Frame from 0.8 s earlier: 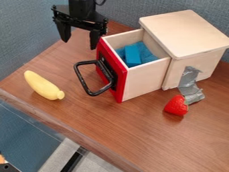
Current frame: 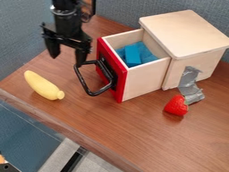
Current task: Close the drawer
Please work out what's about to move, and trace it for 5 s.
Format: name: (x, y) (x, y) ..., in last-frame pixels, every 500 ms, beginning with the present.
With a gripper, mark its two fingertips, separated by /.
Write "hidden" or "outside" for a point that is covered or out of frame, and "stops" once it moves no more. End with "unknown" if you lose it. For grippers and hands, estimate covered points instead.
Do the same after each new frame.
red-fronted wooden drawer: (130, 66) (130, 66) (130, 66) (130, 66) (130, 66) (132, 65) (138, 64) (146, 61) (152, 60) (158, 58) (163, 56)
blue block: (133, 56) (133, 56) (133, 56) (133, 56) (133, 56) (135, 56) (141, 54) hidden hidden hidden hidden
black robot gripper: (54, 58)/(78, 67) (53, 66)/(72, 78) (51, 74)/(65, 89) (53, 81)/(66, 99) (57, 84)/(70, 101) (63, 83)/(75, 99) (70, 80)/(83, 95) (79, 78)/(92, 92) (88, 75)/(101, 88) (97, 71)/(109, 84) (102, 67)/(115, 78)

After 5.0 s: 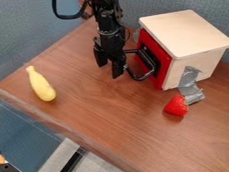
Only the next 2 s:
black robot gripper: (102, 67)/(115, 78) (104, 69)/(117, 79) (101, 66)/(117, 76) (92, 56)/(113, 65) (85, 48)/(107, 57)

